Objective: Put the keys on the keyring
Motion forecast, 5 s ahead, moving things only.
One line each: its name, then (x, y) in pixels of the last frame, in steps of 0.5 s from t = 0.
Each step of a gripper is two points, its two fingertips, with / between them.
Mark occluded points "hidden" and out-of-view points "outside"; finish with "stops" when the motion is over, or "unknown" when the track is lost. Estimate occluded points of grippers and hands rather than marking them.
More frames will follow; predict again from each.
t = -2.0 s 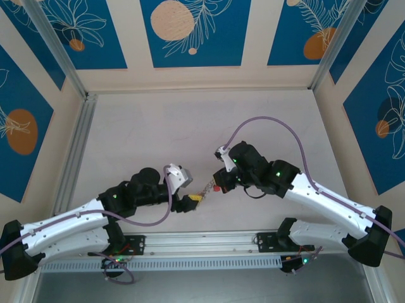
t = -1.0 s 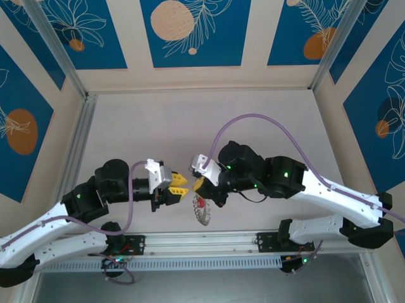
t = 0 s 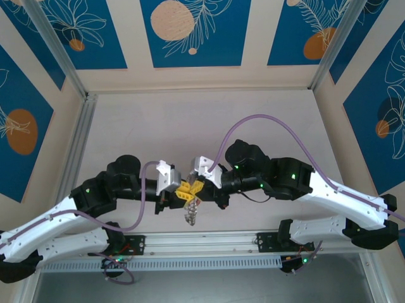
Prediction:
large metal keyring with small loops: (192, 202) (191, 204) (191, 209) (191, 214) (192, 215) (196, 209) (198, 201) (182, 189) (173, 176) stops
key with red tag: (197, 202) (196, 203) (195, 206) (195, 209) (197, 218) (203, 236) (208, 251) (208, 251) (208, 251) hidden hidden
robot's left gripper: (194, 193)/(194, 198) (192, 196)/(192, 196) (191, 198)/(191, 198) (190, 202)/(190, 202) (188, 207)/(188, 207) (190, 206)/(190, 206) (196, 192)/(196, 192) (181, 172)/(181, 172) (168, 165)/(168, 165) stops
robot's right gripper: (192, 192)/(192, 192) (190, 193)/(190, 192) (197, 199)/(198, 188) (207, 203)/(207, 195) (202, 211)/(202, 205) (206, 211)/(205, 205) (211, 196)/(216, 183) (221, 235)/(227, 227) (203, 245)/(208, 238) (203, 253)/(207, 246) (205, 253)/(208, 248)

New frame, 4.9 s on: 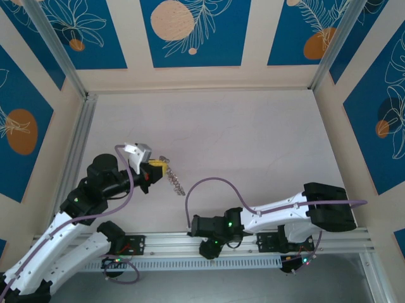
large metal keyring with small loops: (172, 175) (167, 175) (174, 177) (181, 185) (188, 194) (193, 190) (196, 199) (194, 191) (193, 187) (199, 180) (199, 176)
key with red tag: hidden hidden (204, 210) (199, 202) (193, 194) (199, 185) (209, 177) (213, 170) (216, 165) (218, 168) (217, 169)
robot's left gripper: (166, 164)/(166, 164) (165, 161)/(165, 161) (172, 166)/(172, 166) (182, 172)/(182, 172) (190, 183)/(190, 183) (192, 184)/(192, 184) (192, 190)/(192, 190) (192, 177)/(192, 177) (192, 172)/(192, 172) (194, 168)/(194, 168) (196, 158)/(196, 158)
robot's right gripper: (205, 252)/(207, 247) (205, 250)/(206, 250) (207, 205)/(208, 205) (201, 172)/(201, 171) (197, 175)/(197, 175) (203, 175)/(203, 174) (212, 171)/(212, 170) (218, 161)/(218, 161) (219, 158)/(219, 158) (223, 159)/(223, 159) (215, 170)/(215, 170)

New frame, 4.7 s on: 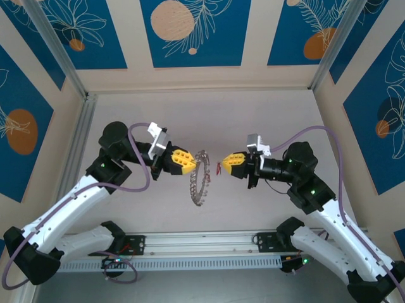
large metal keyring with small loops: (200, 178) (198, 175) (196, 173) (194, 170) (194, 173) (199, 177) (201, 184) (203, 188) (204, 185) (206, 183) (203, 186)
key with red tag: (219, 169) (216, 169) (214, 169) (211, 169) (216, 184) (219, 187) stops
robot's left gripper: (195, 164)/(195, 164) (198, 159)/(198, 159) (199, 162)/(199, 162) (196, 162)/(196, 162) (193, 162)/(193, 162) (193, 165)/(193, 165) (196, 173)/(196, 173) (199, 179)/(199, 179) (199, 180)/(199, 180) (196, 169)/(196, 179) (199, 170)/(199, 177)
robot's right gripper: (223, 162)/(223, 162) (209, 169)/(209, 168) (204, 165)/(204, 165) (218, 172)/(218, 172) (222, 180)/(223, 180) (220, 174)/(227, 173) (207, 178)/(210, 168) (201, 181)/(202, 173) (200, 178)/(200, 177) (206, 171)/(206, 171) (205, 174)/(205, 174)

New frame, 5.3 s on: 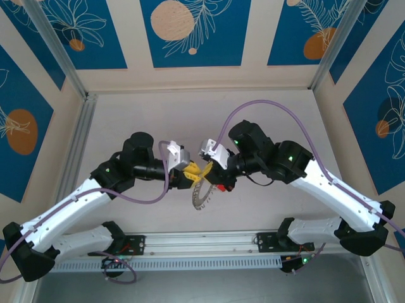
large metal keyring with small loops: (204, 187) (203, 192) (205, 190) (206, 189) (205, 191) (205, 192) (203, 191) (202, 190) (204, 194) (201, 196) (190, 190)
robot's left gripper: (201, 173)/(201, 179) (201, 180)/(201, 180) (203, 180)/(203, 180) (204, 177)/(204, 177) (204, 178)/(204, 178) (201, 170)/(201, 177) (201, 175)/(201, 182) (203, 179)/(203, 183) (202, 183)/(202, 183) (199, 186)/(199, 186) (191, 180)/(191, 180)
robot's right gripper: (203, 176)/(203, 176) (203, 178)/(203, 178) (213, 183)/(215, 174) (210, 183)/(210, 175) (205, 178)/(205, 178) (208, 175)/(208, 175) (206, 179)/(206, 178) (205, 181)/(205, 181) (208, 186)/(210, 174) (223, 183)/(235, 172) (221, 183)/(232, 180)

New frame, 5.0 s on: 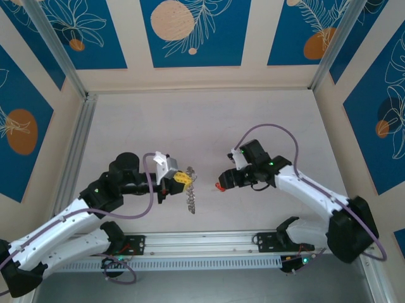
large metal keyring with small loops: (190, 190) (194, 192) (193, 192) (193, 193) (191, 191) (192, 189) (196, 194) (194, 199) stops
key with red tag: (220, 187) (220, 187) (220, 187) (220, 189) (218, 189) (211, 186) (202, 195) stops
robot's left gripper: (191, 180)/(191, 180) (192, 181)/(192, 181) (191, 182)/(191, 182) (190, 182)/(190, 182) (190, 182)/(190, 182) (189, 176)/(189, 176) (193, 184)/(193, 184) (193, 188)/(193, 188) stops
robot's right gripper: (221, 183)/(233, 180) (224, 185)/(232, 185) (223, 187)/(229, 188) (224, 187)/(227, 188) (224, 182)/(224, 182) (211, 185)/(211, 185) (201, 190)/(201, 190) stops

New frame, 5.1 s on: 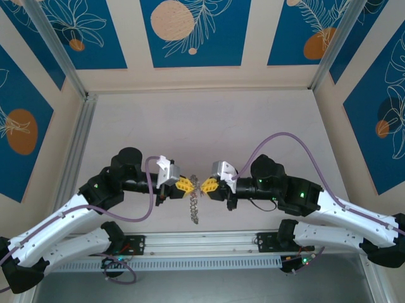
robot's right gripper: (202, 188)/(202, 187) (202, 187)/(202, 186) (202, 188)/(202, 188) (201, 188)/(201, 188) (199, 188)/(199, 188) (199, 192)/(200, 190) (199, 192)/(199, 190) (195, 196)/(196, 193) (200, 199)/(201, 192) (196, 192)/(198, 185) (194, 189)/(194, 186)

